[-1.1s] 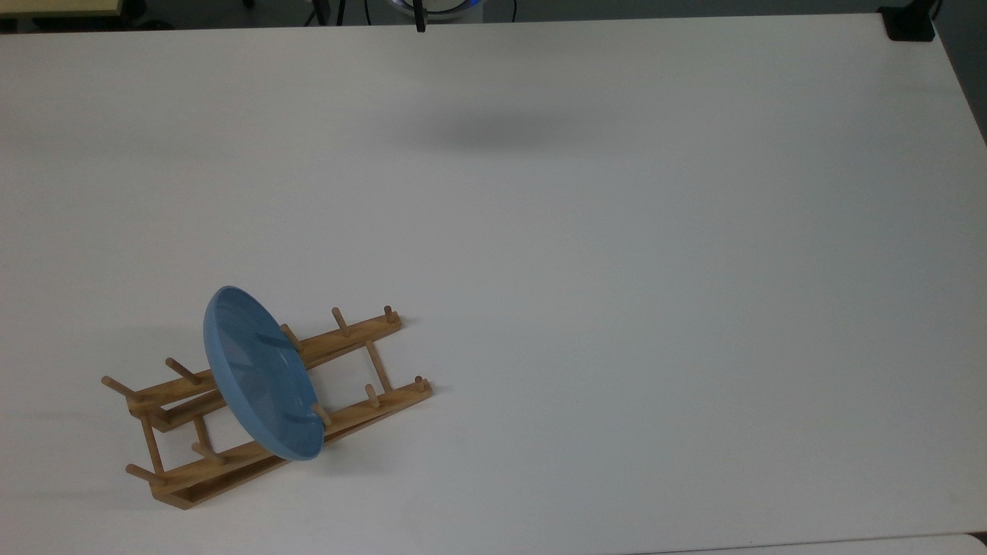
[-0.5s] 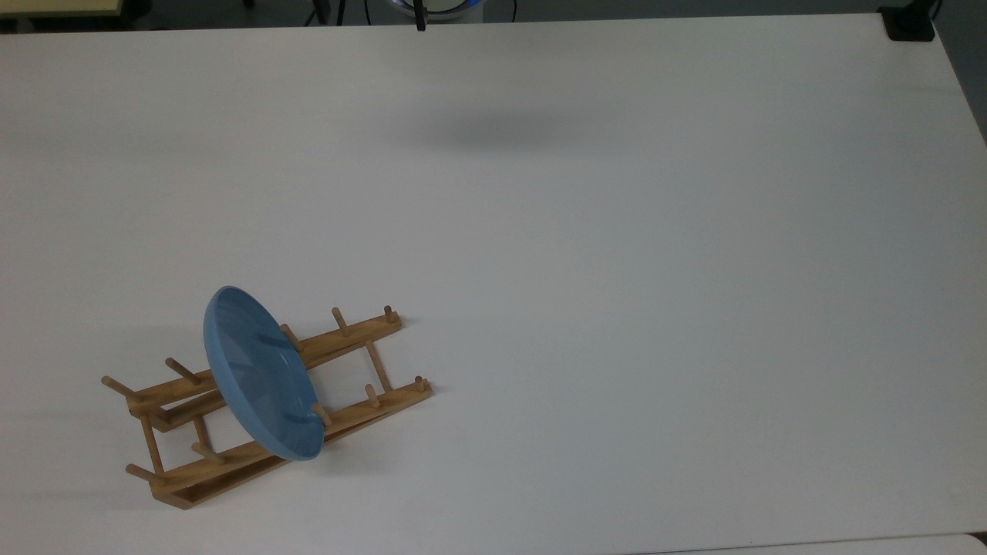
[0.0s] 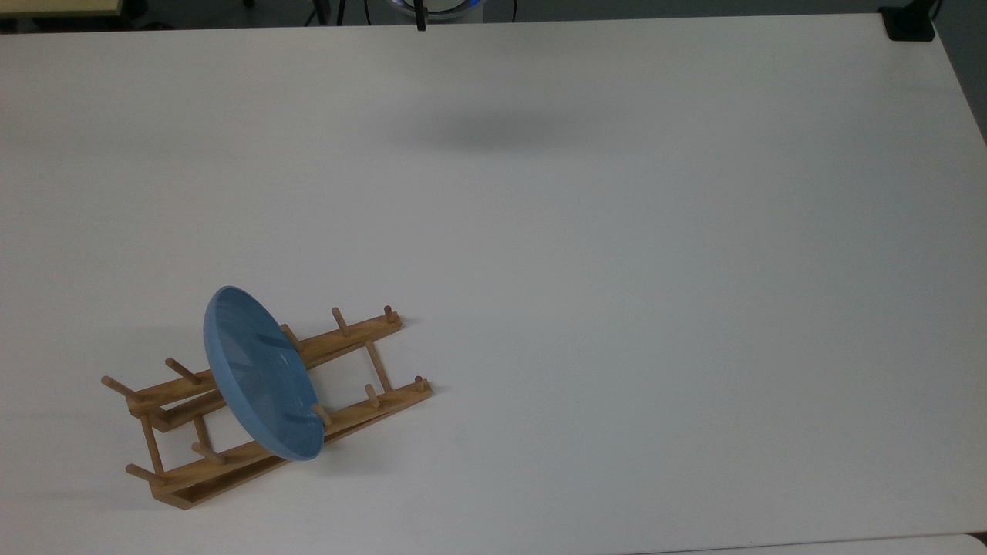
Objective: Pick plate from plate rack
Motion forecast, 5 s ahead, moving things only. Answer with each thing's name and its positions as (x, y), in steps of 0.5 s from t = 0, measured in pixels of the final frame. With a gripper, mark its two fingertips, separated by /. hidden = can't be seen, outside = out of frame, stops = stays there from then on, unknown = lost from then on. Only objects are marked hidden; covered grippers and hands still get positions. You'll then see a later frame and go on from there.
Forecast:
blue plate: (264, 373) (264, 373) (264, 373) (264, 373) (264, 373) (264, 373) (261, 376) (247, 381) (226, 355) (290, 271) (405, 133)
gripper: (330, 20)/(419, 26) (313, 25)/(404, 20) (243, 94)/(341, 102) (205, 225)/(290, 258) (191, 250)/(261, 290) (187, 278)/(247, 317) (205, 303)/(223, 315) (208, 307)/(213, 310) (175, 271)/(180, 274) (235, 195)/(240, 198) (334, 70)/(340, 72)

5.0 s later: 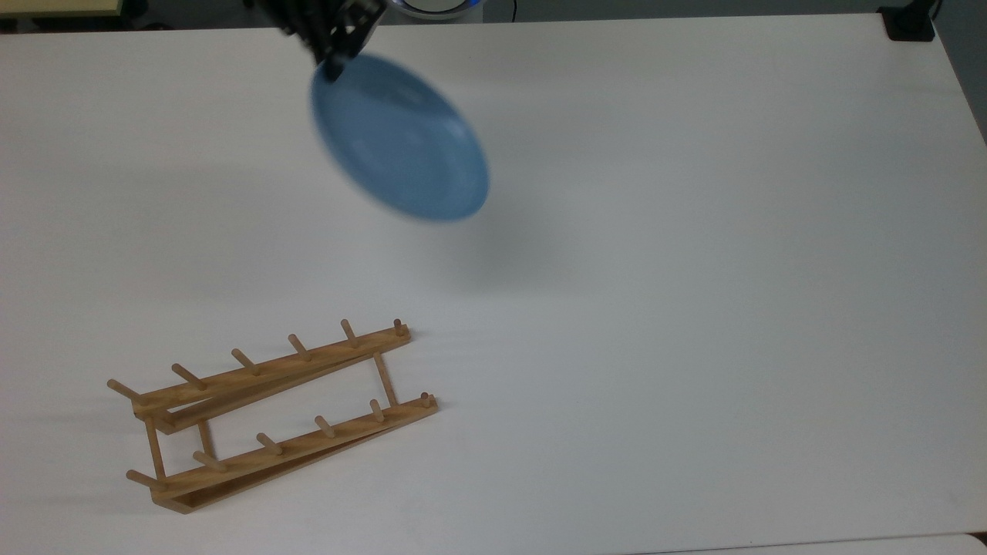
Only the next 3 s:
blue plate: (401, 137) (441, 93) (431, 124) (420, 164) (423, 174) stops
gripper: (325, 80)/(331, 82) (363, 68)/(369, 68) (360, 109)/(365, 109) (354, 146)/(359, 145) (344, 160)/(366, 158) (300, 137)/(369, 141) (361, 41)/(440, 55)

